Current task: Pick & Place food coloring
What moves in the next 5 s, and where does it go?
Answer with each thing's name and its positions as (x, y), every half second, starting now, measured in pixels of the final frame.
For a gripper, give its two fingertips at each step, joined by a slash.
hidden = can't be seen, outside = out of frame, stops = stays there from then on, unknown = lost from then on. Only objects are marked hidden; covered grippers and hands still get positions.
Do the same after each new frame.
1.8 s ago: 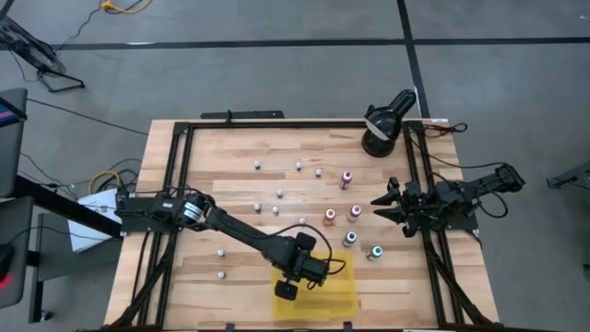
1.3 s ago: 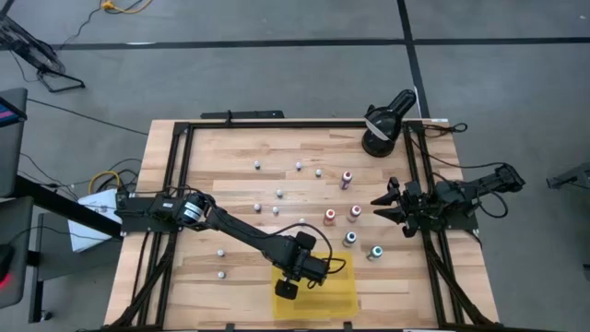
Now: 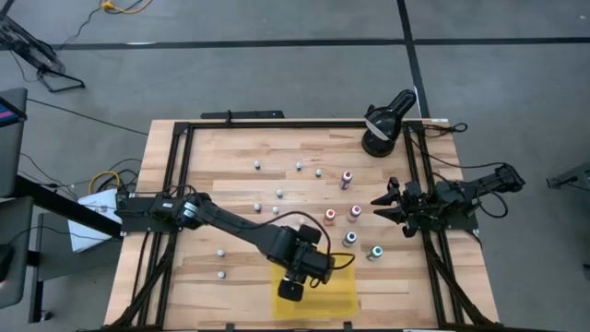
robot's left gripper: (310, 261)/(306, 272) (296, 253)/(293, 264) (265, 244)/(262, 255) (219, 246)/(214, 256) (221, 247)/(214, 255) (224, 254)/(216, 259) (226, 253)/(219, 258) (226, 253)/(220, 258) (226, 254)/(222, 257) (229, 250)/(226, 255) (233, 251)/(230, 256)

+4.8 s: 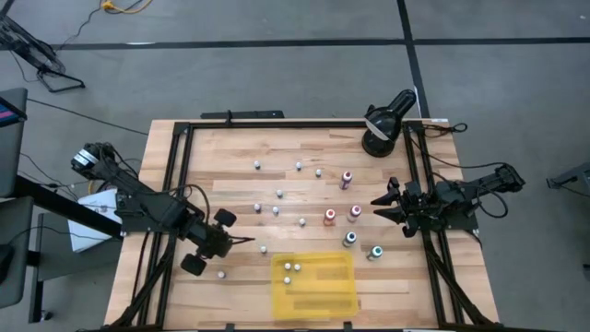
robot's left gripper: (227, 249)/(224, 253) (250, 257)/(247, 262) (290, 276)/(287, 281) (301, 269)/(299, 274) (299, 279)/(297, 284) stops

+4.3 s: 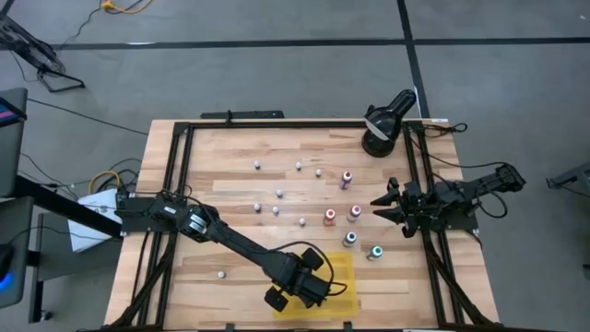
robot's left gripper: (300, 280)/(297, 283) (299, 280)/(296, 283) (301, 281)/(298, 285) (299, 280)/(295, 284) (300, 278)/(295, 284) (304, 281)/(299, 288) (285, 281)/(279, 289) (278, 282)/(272, 289) (251, 276)/(246, 284) (217, 275)/(210, 280) (223, 274)/(215, 278)

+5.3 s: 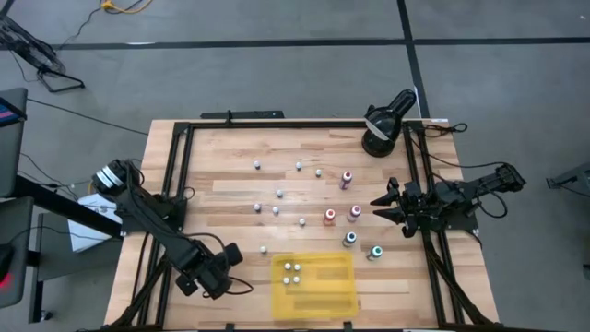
robot's left gripper: (224, 272)/(217, 277) (227, 275)/(220, 279) (229, 276)/(222, 281) (227, 277)/(224, 279) (231, 276)/(228, 279) (235, 267)/(232, 271) (281, 271)/(279, 276) (306, 280)/(304, 284) (291, 290)/(288, 293) (294, 292)/(290, 296) (295, 293)/(292, 297)

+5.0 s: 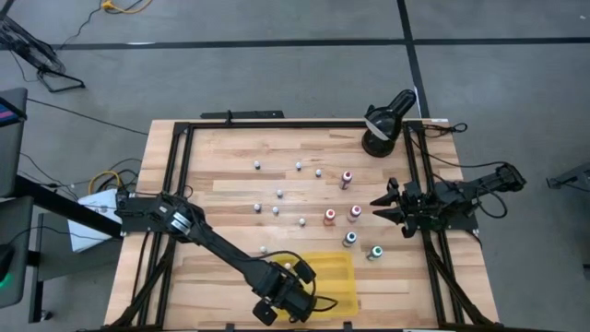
robot's left gripper: (295, 293)/(292, 297) (291, 294)/(288, 298) (290, 295)/(287, 298) (291, 294)/(287, 298) (291, 294)/(286, 299) (292, 293)/(286, 300) (294, 295)/(288, 302) (292, 274)/(286, 282) (280, 232)/(276, 240) (264, 207)/(259, 214) (261, 207)/(256, 213)

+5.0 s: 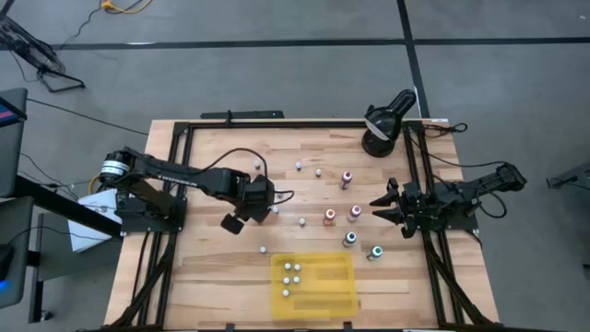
robot's left gripper: (261, 207)/(256, 213) (262, 204)/(257, 210) (261, 206)/(257, 212) (260, 207)/(256, 213) (258, 208)/(256, 211) (260, 212)/(258, 215) (258, 226)/(255, 230) (289, 241)/(287, 246) (306, 276)/(302, 280) (302, 295)/(297, 298) (303, 291)/(299, 294)

